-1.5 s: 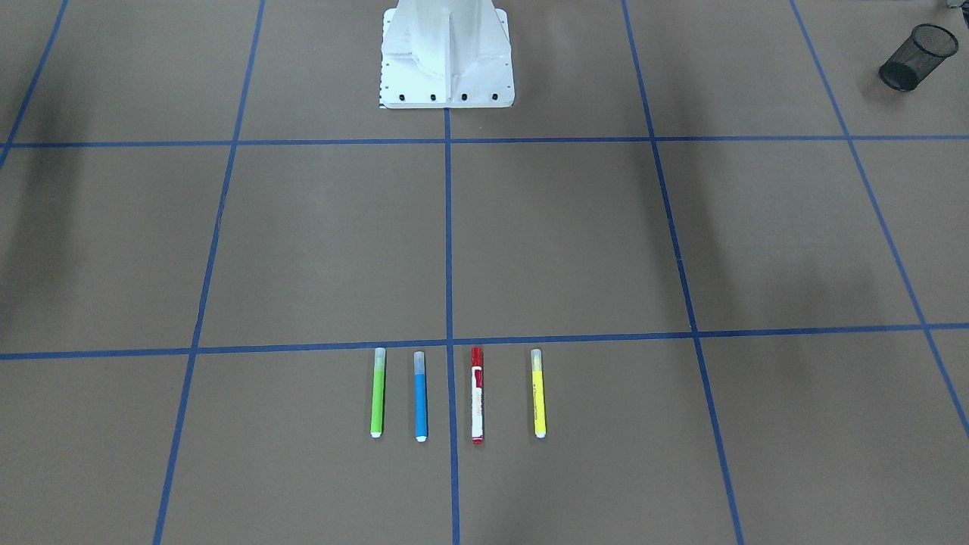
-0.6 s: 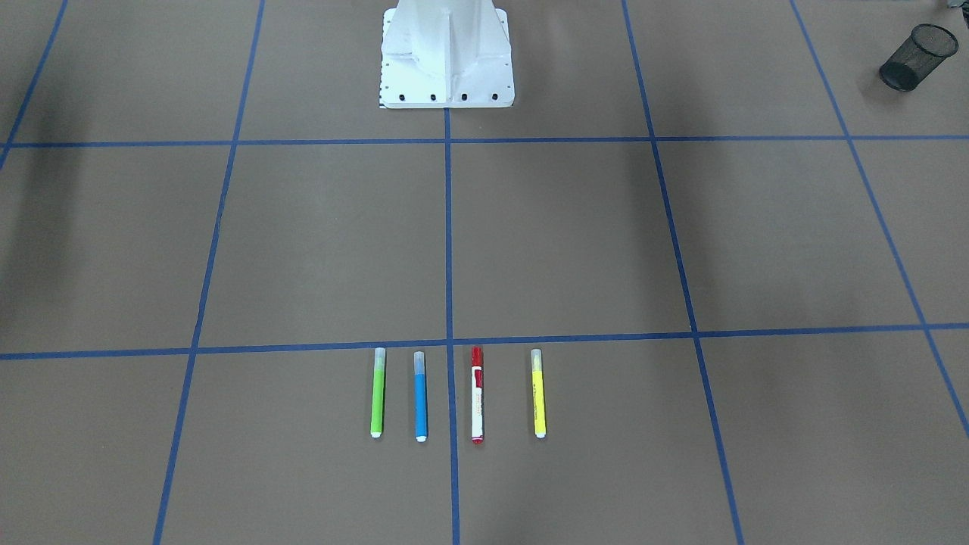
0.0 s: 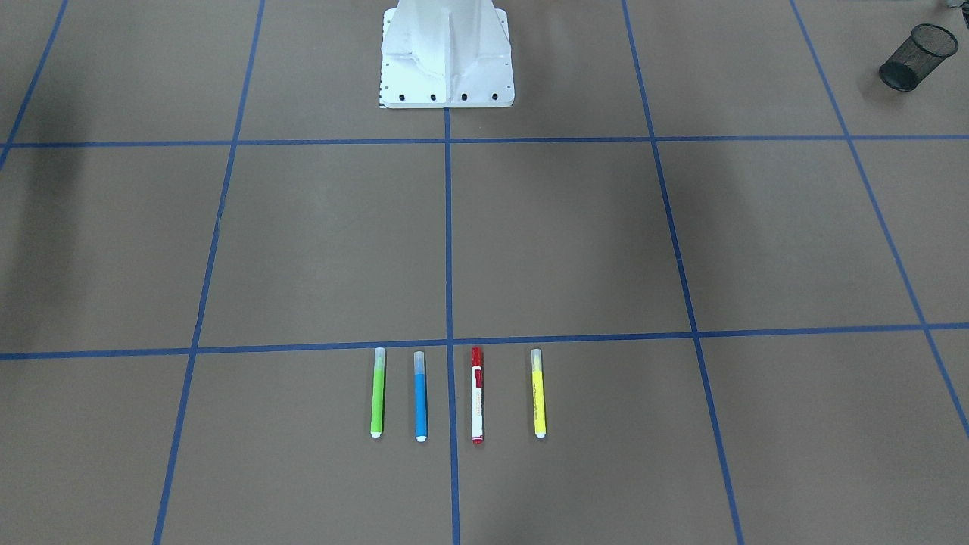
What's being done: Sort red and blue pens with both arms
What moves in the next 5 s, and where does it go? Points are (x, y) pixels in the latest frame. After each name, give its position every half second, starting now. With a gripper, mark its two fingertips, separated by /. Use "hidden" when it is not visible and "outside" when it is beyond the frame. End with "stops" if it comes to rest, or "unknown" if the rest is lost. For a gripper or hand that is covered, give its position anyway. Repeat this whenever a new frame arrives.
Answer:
robot's left gripper: outside (885, 269)/(820, 238) (702, 300)/(645, 263) (617, 323)/(558, 294) (545, 325)/(485, 306) (503, 354)/(444, 343) (498, 364)/(448, 355) (489, 371)/(451, 364) (477, 368)/(459, 365) stops
robot's right gripper: outside outside outside stops

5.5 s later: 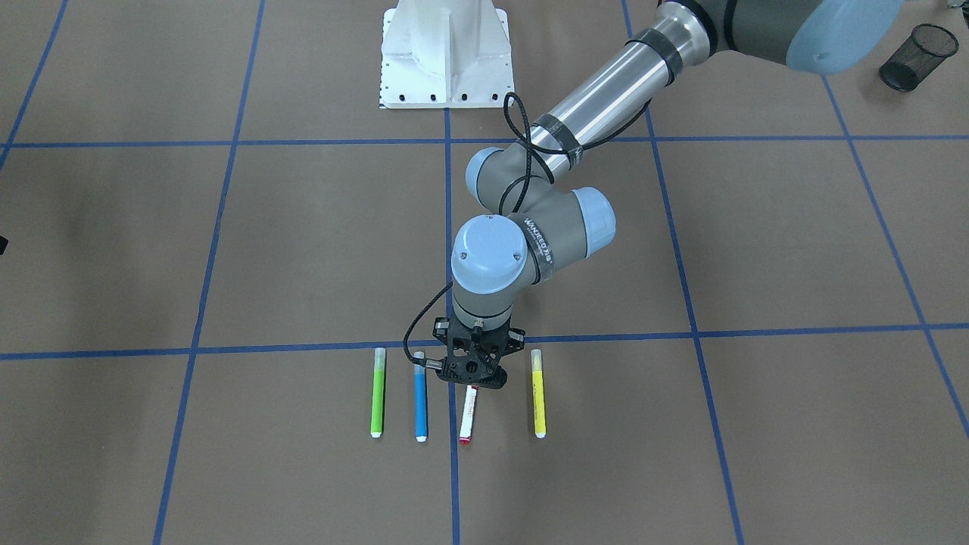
red and white marker: (471, 395) (460, 392) (490, 373) (608, 317) (726, 261) hidden hidden hidden hidden hidden hidden
robot's left gripper: (474, 367)/(463, 365) (462, 364)/(451, 361) (482, 343)/(471, 340) (589, 287)/(577, 283) (722, 218)/(709, 214) (915, 187)/(899, 183) outside outside outside outside outside/(919, 1)
robot's right gripper: (3, 251)/outside (3, 252)/outside (3, 252)/outside (3, 252)/outside (3, 252)/outside (3, 252)/outside (2, 253)/outside outside outside outside outside

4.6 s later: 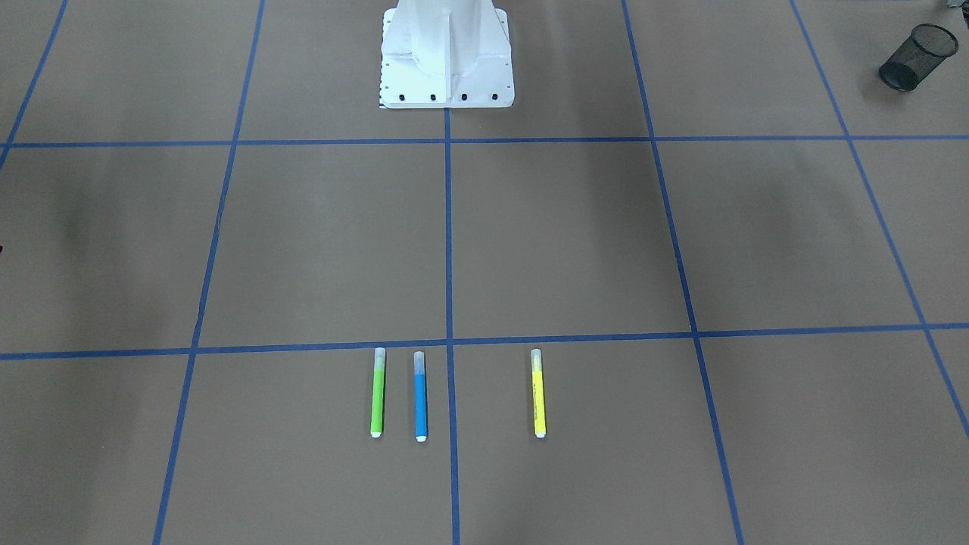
red and white marker: hidden hidden (924, 11) (915, 18) (915, 31) (916, 44) (916, 56) stops
robot's left gripper: outside (907, 2)/(907, 4) (885, 5)/(886, 7) (873, 9)/(874, 11) (871, 9)/(872, 12) (881, 10)/(883, 15) (906, 4)/(915, 17) (930, 1)/(940, 12) outside outside outside

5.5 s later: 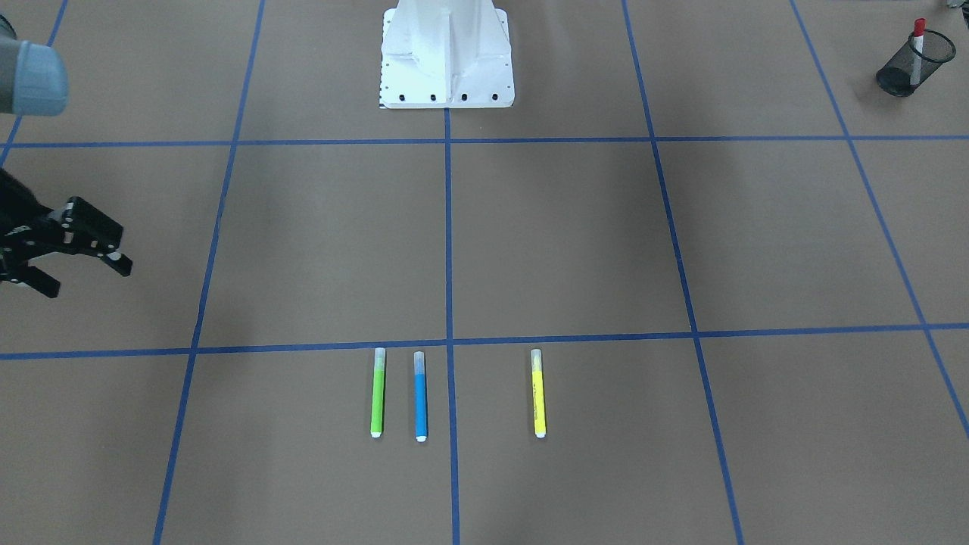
robot's right gripper: (126, 273)/(59, 293) (277, 311)/(209, 324) (383, 353)/(317, 356) (439, 347)/(377, 346) (453, 352)/(399, 350) (442, 350)/(408, 350) (431, 352)/(408, 352) (428, 352)/(410, 353) stops

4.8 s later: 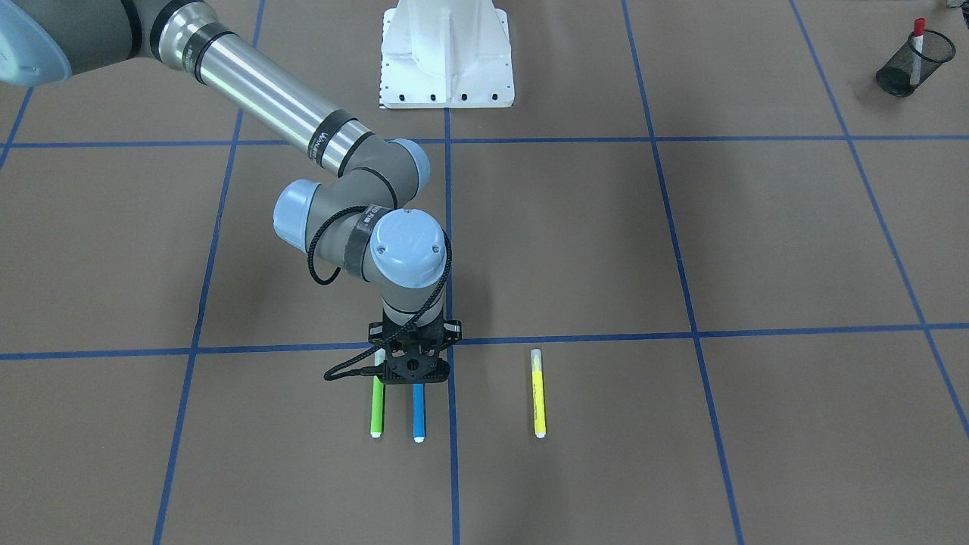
blue pen: (418, 397) (413, 406) (408, 416) (351, 417) (235, 410) (74, 358) hidden hidden hidden hidden hidden
robot's right gripper: (423, 355)/(410, 355) (430, 356)/(420, 357) (430, 363)/(418, 364) (346, 358)/(333, 359) (210, 349)/(198, 350) (78, 314)/(66, 315) outside outside outside outside outside

